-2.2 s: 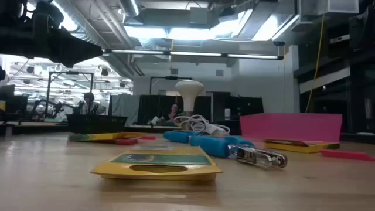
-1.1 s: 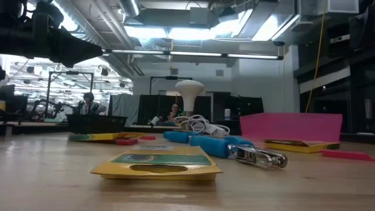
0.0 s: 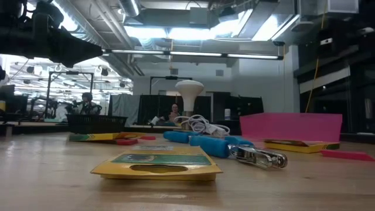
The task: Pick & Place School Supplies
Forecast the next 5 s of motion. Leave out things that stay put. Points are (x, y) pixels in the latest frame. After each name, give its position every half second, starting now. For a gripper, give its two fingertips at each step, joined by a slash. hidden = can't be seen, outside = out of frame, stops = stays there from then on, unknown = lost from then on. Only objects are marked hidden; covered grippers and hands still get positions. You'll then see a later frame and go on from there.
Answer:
robot's left gripper: (102, 53)/(101, 51) (102, 53)/(101, 51) (102, 53)/(101, 50) (102, 53)/(101, 51) outside outside outside (120, 8)/(120, 5) (110, 25)/(112, 24) (101, 16)/(104, 11) (100, 15)/(104, 6)
robot's right gripper: outside/(329, 12) (308, 2)/(298, 20) (297, 18)/(293, 35) (302, 6)/(295, 25) outside/(304, 0) outside outside outside (182, 13)/(195, 28) (181, 74)/(192, 79) (192, 113)/(208, 114)

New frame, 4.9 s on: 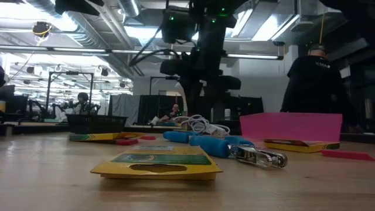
blue-handled can opener: (191, 138) (191, 138) (200, 128) (221, 103) (243, 78) (262, 74) (278, 100) hidden hidden hidden hidden
robot's left gripper: (99, 15)/(103, 7) (100, 15)/(103, 6) (101, 13)/(104, 4) (101, 13)/(104, 4) (101, 14)/(104, 5) (106, 18)/(111, 10) (108, 19)/(114, 12) (116, 23)/(123, 16) (120, 22)/(128, 15) (120, 22)/(128, 15) (123, 10)/(130, 3)
robot's right gripper: (190, 111)/(204, 112) (184, 111)/(203, 113) (185, 135)/(204, 135) (189, 130)/(192, 130) (235, 46)/(238, 46) (270, 77)/(271, 76) (274, 101)/(275, 101) (271, 113)/(272, 113) (268, 117)/(269, 117) (263, 117)/(269, 116) (255, 67)/(263, 76)

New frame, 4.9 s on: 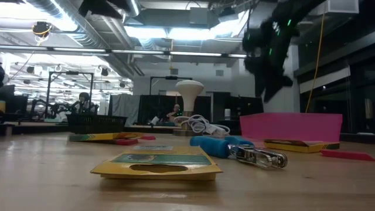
blue-handled can opener: (236, 151) (236, 151) (236, 151) (236, 151) (234, 133) (232, 115) (219, 78) (244, 65) (280, 80) (283, 97) (287, 113)
robot's left gripper: (123, 16)/(129, 9) (120, 6)/outside outside outside outside outside outside outside outside outside outside
robot's right gripper: (256, 88)/(264, 94) (241, 14)/(252, 32) (215, 69)/(232, 78) (217, 100)/(242, 107) (222, 133)/(250, 136) (243, 145)/(250, 146) (210, 71)/(214, 72) (240, 61)/(241, 60) (284, 89)/(284, 89) (278, 109)/(279, 109) (280, 113)/(280, 113)

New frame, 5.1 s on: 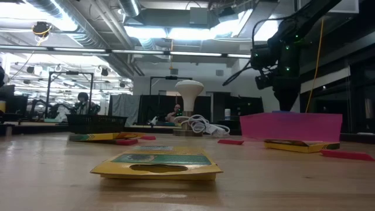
robot's left gripper: outside outside outside outside (115, 3)/outside (107, 22)/(112, 15) (83, 33)/(87, 24) (78, 26)/(79, 14) (83, 25)/(82, 14) (82, 22)/(80, 8) (87, 11)/outside
robot's right gripper: (283, 116)/(283, 116) (281, 129)/(282, 129) (274, 133)/(274, 133) (271, 131)/(275, 130) (246, 55)/(248, 69) outside/(240, 19) outside/(218, 0) (253, 31)/(260, 38) (275, 84)/(285, 86) (280, 118)/(291, 116) (285, 135)/(295, 131)

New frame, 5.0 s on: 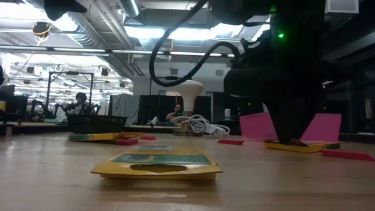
yellow crayon box: (301, 146) (301, 146) (301, 146) (301, 144) (280, 133) (219, 55) (185, 17) (167, 3) hidden hidden hidden
robot's left gripper: (86, 12)/outside (89, 6)/outside (89, 6)/outside (90, 5)/outside (91, 4)/outside outside outside outside outside outside outside
robot's right gripper: (284, 136)/(295, 131) (281, 135)/(292, 130) (284, 147)/(293, 140) (305, 139)/(310, 134) (289, 127)/(289, 127) (217, 4)/(218, 4) outside outside outside outside outside

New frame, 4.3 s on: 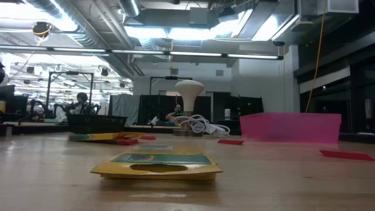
yellow crayon box: hidden hidden hidden hidden (128, 11) (116, 54) (108, 79) (100, 92) (95, 104) (94, 112) (95, 117)
robot's left gripper: outside outside outside outside (136, 15)/(136, 14) (121, 57)/(122, 56) (112, 81)/(113, 80) (99, 93)/(100, 92) (102, 105)/(103, 105) (98, 111)/(100, 111) (97, 110)/(101, 110)

